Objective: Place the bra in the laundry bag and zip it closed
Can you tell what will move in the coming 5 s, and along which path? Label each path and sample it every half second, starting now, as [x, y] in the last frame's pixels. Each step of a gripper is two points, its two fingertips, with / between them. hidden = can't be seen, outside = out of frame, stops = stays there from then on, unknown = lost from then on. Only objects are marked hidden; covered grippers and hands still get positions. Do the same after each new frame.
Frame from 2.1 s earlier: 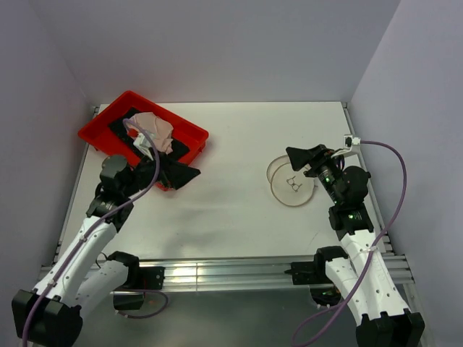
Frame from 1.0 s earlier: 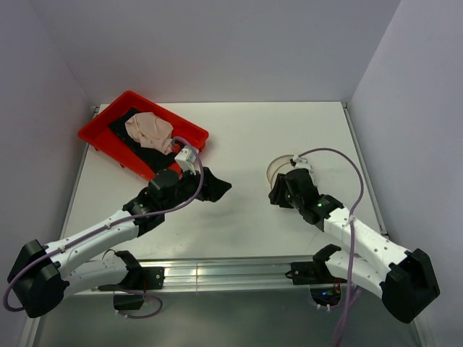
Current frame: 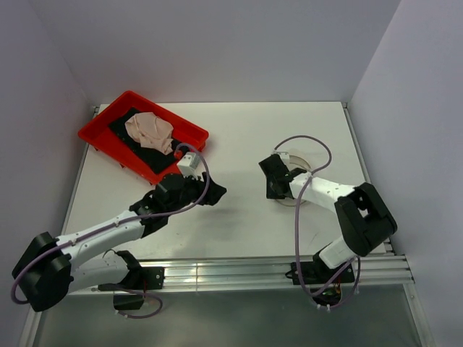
round white mesh laundry bag: [291, 180] [282, 178] [279, 175] [278, 176] [259, 172] [250, 168] [258, 171] stops
robot's left gripper: [212, 186]/[225, 189] [235, 179]/[251, 182] [245, 178]/[257, 179] [258, 174]/[259, 174] [236, 174]/[236, 174] [223, 177]/[223, 177] [225, 175]/[225, 175] [202, 168]/[221, 164] [144, 124]/[156, 114] [134, 126]/[144, 118] [143, 119]/[143, 119]
robot's right gripper: [274, 195]/[274, 195] [269, 187]/[269, 187] [268, 185]/[268, 185] [266, 188]/[266, 188] [263, 181]/[263, 181] [277, 161]/[277, 161] [283, 159]/[298, 167] [275, 159]/[290, 164] [267, 171]/[267, 171] [264, 173]/[264, 173] [263, 174]/[263, 174]

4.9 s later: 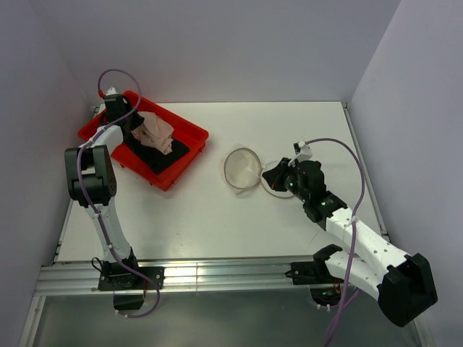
pale pink bra: [153, 132] [155, 132] [185, 132] [201, 162] [204, 192] [202, 209] [206, 203] [209, 198] [203, 200] [182, 202] [201, 169]
robot's left gripper: [142, 119]/[142, 119] [146, 116]/[146, 116] [170, 117]/[170, 117] [194, 157]/[194, 157] [188, 163]/[189, 165] [153, 165]/[173, 163] [140, 168]/[161, 164] [124, 166]/[147, 162] [131, 169]/[154, 166] [158, 169]/[177, 180] [169, 172]/[184, 185]
robot's right gripper: [263, 174]/[263, 174] [257, 174]/[264, 174] [235, 163]/[247, 156] [229, 163]/[238, 150] [220, 177]/[220, 177] [217, 213]/[230, 207] [202, 243]/[211, 231] [188, 244]/[196, 229] [194, 215]/[194, 215] [206, 155]/[206, 155] [201, 168]/[201, 168]

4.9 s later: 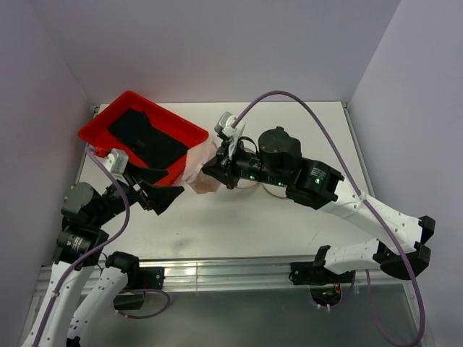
pale pink bra: [203, 167] [195, 176] [187, 185] [215, 198] [203, 198] [201, 201] [203, 204] [205, 211] [200, 213] [203, 210] [196, 211]
robot's left gripper: [168, 172]/[183, 185] [171, 180]/[185, 192] [170, 175]/[186, 185] [172, 176]/[186, 186] [177, 178]/[187, 186] [177, 175]/[189, 187] [178, 174]/[189, 186] [178, 172]/[189, 185] [184, 177]/[193, 192] [189, 184]/[194, 202] [195, 185]/[199, 199]
robot's right gripper: [201, 168]/[201, 168] [203, 164]/[203, 164] [203, 163]/[203, 163] [203, 164]/[203, 164] [202, 164]/[202, 164] [203, 168]/[203, 168] [202, 171]/[202, 171] [201, 180]/[201, 180] [196, 188]/[196, 188] [197, 179]/[197, 179] [195, 183]/[195, 183]

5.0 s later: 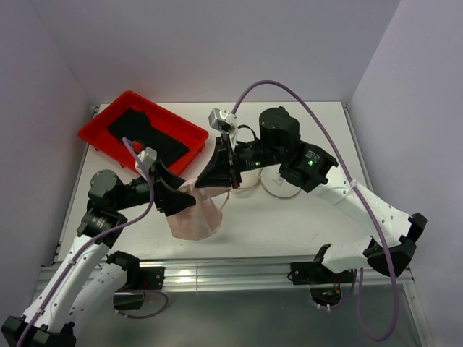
pale pink bra: [195, 211] [192, 188] [195, 182] [195, 178] [200, 174] [201, 175] [202, 178] [197, 181] [196, 202] stops
robot's left gripper: [196, 186]/[199, 198] [195, 177]/[195, 177] [195, 168]/[195, 168] [195, 165]/[195, 165] [193, 166]/[193, 166] [190, 164]/[190, 164] [199, 170]/[199, 170] [194, 161]/[194, 162] [199, 190]/[199, 191] [200, 200]/[200, 201] [199, 199]/[199, 200]
robot's right gripper: [195, 183]/[195, 183] [210, 177]/[222, 155] [217, 178]/[231, 159] [196, 192]/[207, 179] [217, 179]/[217, 179] [232, 185]/[232, 185] [225, 188]/[225, 188] [219, 221]/[229, 200] [231, 180]/[244, 149] [214, 190]/[218, 160] [216, 189]/[216, 187]

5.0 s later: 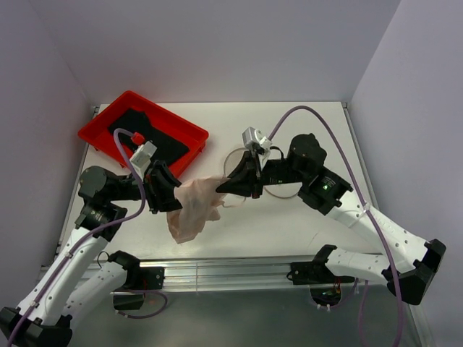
pale pink bra: [196, 205] [200, 192] [209, 186] [211, 186] [211, 186] [210, 186] [207, 188] [210, 195] [210, 197] [234, 159] [256, 155]
robot's left gripper: [199, 197]/[199, 200] [185, 177]/[192, 197] [188, 185]/[198, 201] [193, 185]/[202, 199] [199, 190]/[199, 190] [200, 176]/[200, 176] [192, 169]/[192, 169] [199, 175]/[199, 175] [195, 170]/[200, 173] [179, 158]/[189, 157] [209, 164]/[221, 162]
robot's right gripper: [216, 188]/[216, 188] [222, 176]/[222, 176] [224, 176]/[224, 176] [228, 180]/[228, 180] [229, 176]/[229, 176] [226, 184]/[226, 176] [222, 187]/[230, 159] [205, 192]/[210, 168] [208, 185]/[208, 185] [240, 151]/[240, 151] [266, 148]/[266, 148]

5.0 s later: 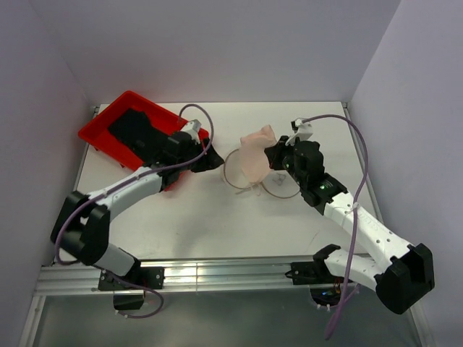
pale pink bra: [256, 155] [252, 163] [246, 171] [238, 178] [247, 174] [245, 177] [240, 180] [235, 177] stops
round white mesh laundry bag: [260, 173] [260, 173] [263, 174] [256, 184] [261, 177] [258, 177] [250, 177] [248, 174] stops
robot's left gripper: [211, 163]/[223, 161] [226, 157]/[227, 157] [237, 156]/[237, 156] [246, 163]/[246, 163] [241, 176]/[241, 176] [242, 180]/[242, 180] [228, 177]/[228, 177] [221, 167]/[221, 167] [204, 159]/[217, 156] [149, 126]/[159, 118] [118, 135]/[125, 129]
robot's right gripper: [267, 149]/[267, 149] [262, 157]/[262, 157] [251, 166]/[251, 166] [245, 169]/[245, 169] [255, 160]/[255, 160] [257, 171]/[258, 171] [244, 168]/[265, 172] [262, 175]/[262, 175] [271, 174]/[272, 174] stops

